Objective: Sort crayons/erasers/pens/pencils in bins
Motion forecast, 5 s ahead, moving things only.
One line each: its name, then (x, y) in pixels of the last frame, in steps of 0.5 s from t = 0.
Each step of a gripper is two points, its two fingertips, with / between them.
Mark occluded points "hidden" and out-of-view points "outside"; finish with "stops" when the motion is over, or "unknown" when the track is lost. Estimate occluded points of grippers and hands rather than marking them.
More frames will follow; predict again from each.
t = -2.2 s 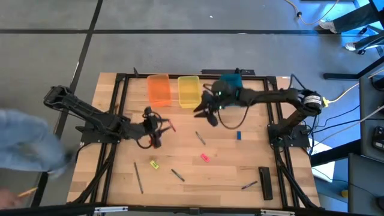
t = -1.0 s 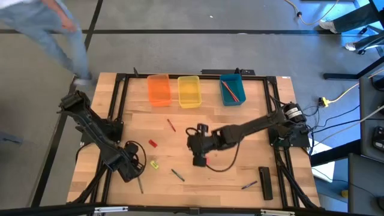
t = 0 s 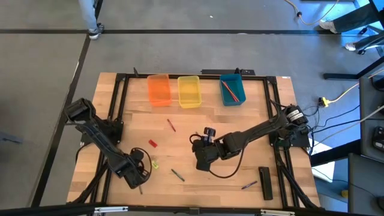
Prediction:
brown pencil: (139, 178) (136, 180) (129, 176) (131, 173) hidden (164, 158) (179, 156) (181, 155) hidden hidden hidden
robot's left gripper: (132, 168)/(138, 172) (136, 168)/(138, 170) (139, 166)/(139, 167) (142, 163)/(142, 164) (156, 158)/(156, 158) (174, 152)/(174, 152) (186, 153)/(186, 154) (187, 154)/(187, 154) (184, 144)/(187, 149) (172, 146)/(176, 150) (167, 142)/(171, 147)
robot's right gripper: (195, 151)/(197, 144) (187, 156)/(189, 149) (189, 158)/(191, 153) (189, 162)/(190, 156) (189, 165)/(190, 159) (183, 168)/(182, 160) (180, 163)/(180, 155) (180, 159)/(180, 158) (183, 142)/(183, 141) (186, 136)/(186, 135) (191, 118)/(191, 117)

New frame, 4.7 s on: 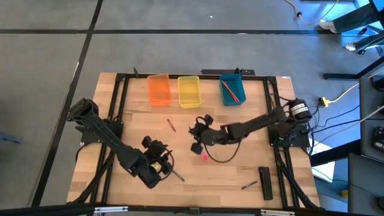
brown pencil: hidden hidden hidden hidden hidden hidden (239, 91) (230, 92) stops
robot's left gripper: (168, 145)/(172, 150) (169, 143)/(172, 147) (169, 148)/(172, 153) (171, 142)/(174, 147) (181, 133)/(184, 138) (179, 124)/(182, 129) (178, 135)/(181, 140) (180, 155)/(181, 161) (176, 161)/(177, 167) (178, 156)/(179, 162) (178, 157)/(179, 162)
robot's right gripper: (189, 131)/(189, 130) (201, 97)/(202, 96) (222, 79)/(222, 78) (230, 89)/(231, 89) (232, 89)/(233, 88) (233, 87)/(235, 86) (224, 90)/(225, 88) (219, 128)/(220, 125) (239, 172)/(239, 166) (252, 189)/(250, 184) (250, 193)/(248, 188)

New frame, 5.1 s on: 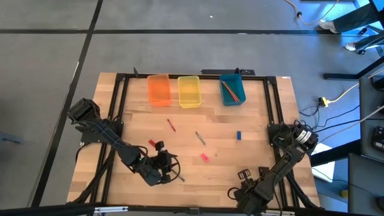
robot's left gripper: (178, 157)/(179, 162) (178, 157)/(179, 163) (178, 158)/(179, 164) (179, 158)/(180, 164) (180, 158)/(181, 163) (180, 158)/(181, 164) (179, 159)/(180, 165) (179, 159)/(180, 164) (179, 159)/(180, 164) (178, 154)/(180, 160) (181, 136)/(183, 141)
robot's right gripper: (250, 193)/(247, 188) (250, 189)/(248, 184) (250, 181)/(248, 176) (249, 180)/(249, 180) (226, 167)/(226, 167) (209, 160)/(208, 156) (211, 162)/(211, 158) (212, 163)/(213, 159) (214, 159)/(214, 158) (204, 144)/(204, 142) (190, 95)/(191, 94)

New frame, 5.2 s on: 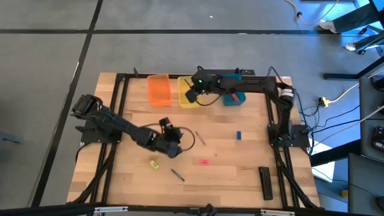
dark blue crayon: (189, 85) hidden hidden hidden hidden (186, 97) hidden hidden hidden hidden hidden
robot's left gripper: (181, 129)/(183, 133) (181, 125)/(183, 130) (177, 130)/(179, 135) (164, 128)/(167, 133) (160, 136)/(162, 141) stops
robot's right gripper: (190, 88)/(191, 88) (188, 93)/(189, 92) (187, 98)/(188, 96) (190, 108)/(193, 103) (195, 134)/(197, 128) (198, 140)/(201, 135) (199, 138)/(199, 137) (183, 122)/(183, 121) (186, 88)/(187, 87) (186, 96)/(187, 95) (185, 99)/(187, 97)

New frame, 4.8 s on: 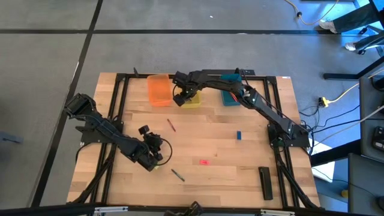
robot's left gripper: (160, 136)/(162, 141) (160, 136)/(162, 141) (162, 144)/(163, 149) (160, 141)/(162, 147) (160, 141)/(162, 147) (160, 141)/(162, 147) (160, 139)/(162, 145) (160, 139)/(162, 145) (160, 140)/(162, 145) (159, 142)/(161, 148) (157, 142)/(158, 147)
robot's right gripper: (185, 98)/(187, 97) (183, 99)/(187, 95) (169, 117)/(173, 112) (172, 125)/(176, 121) (171, 127)/(175, 123) (169, 130)/(173, 126) (171, 132)/(175, 128) (175, 130)/(176, 130) (174, 129)/(175, 128) (179, 101)/(180, 100) (187, 93)/(188, 92)

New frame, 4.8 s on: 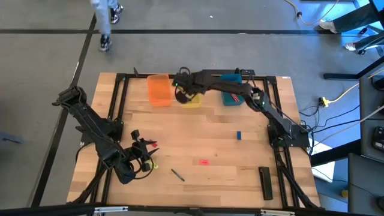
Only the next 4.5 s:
robot's left gripper: (157, 142)/(159, 148) (157, 142)/(158, 147) (157, 141)/(159, 147) (157, 141)/(158, 147) (157, 143)/(159, 149) (159, 153)/(160, 159) (161, 154)/(161, 160) stops
robot's right gripper: (189, 89)/(190, 88) (190, 100)/(191, 99) (189, 100)/(190, 100) (187, 99)/(191, 96) (179, 99)/(183, 94) (173, 146)/(176, 139) (177, 173)/(179, 166) (178, 177)/(180, 170) (180, 179)/(182, 174) (181, 169)/(181, 167)

